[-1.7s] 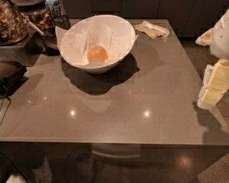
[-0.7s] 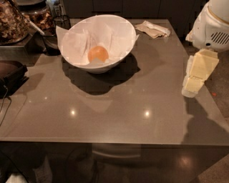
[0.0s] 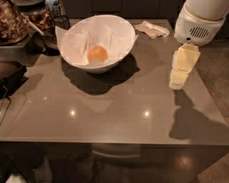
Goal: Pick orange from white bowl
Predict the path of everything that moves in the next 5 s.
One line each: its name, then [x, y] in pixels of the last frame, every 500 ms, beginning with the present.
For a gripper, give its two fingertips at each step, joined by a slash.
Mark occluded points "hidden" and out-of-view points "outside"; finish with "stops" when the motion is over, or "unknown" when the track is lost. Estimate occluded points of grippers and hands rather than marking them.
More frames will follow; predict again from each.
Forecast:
robot gripper with yellow fingers: [175, 88]/[175, 36] [156, 74]/[162, 29] [142, 64]/[153, 23] [132, 56]/[145, 19] [128, 51]/[142, 16] [115, 50]/[131, 16] [105, 50]/[121, 17] [97, 50]/[114, 19] [92, 50]/[109, 21] [88, 51]/[106, 27] [86, 53]/[105, 33]

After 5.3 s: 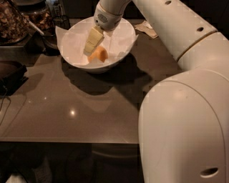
orange: [98, 56] [98, 56] [98, 56] [98, 56] [98, 56] [98, 56] [97, 56] [96, 55] [94, 50] [93, 49] [91, 48]
robot gripper with yellow fingers: [87, 55]/[105, 36] [87, 59]/[105, 41] [87, 61]/[105, 44] [87, 64]/[104, 47] [87, 65]/[104, 49] [89, 66]/[104, 51] [92, 64]/[102, 53] [91, 63]/[101, 51] [88, 60]/[99, 45] [87, 60]/[98, 44] [84, 60]/[96, 43]

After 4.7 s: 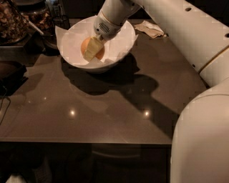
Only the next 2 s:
orange: [93, 49] [89, 48] [89, 51] [90, 55] [91, 59]
robot gripper with yellow fingers: [87, 60]/[98, 44] [83, 61]/[95, 43] [81, 65]/[95, 44] [81, 71]/[96, 47] [80, 76]/[97, 49]

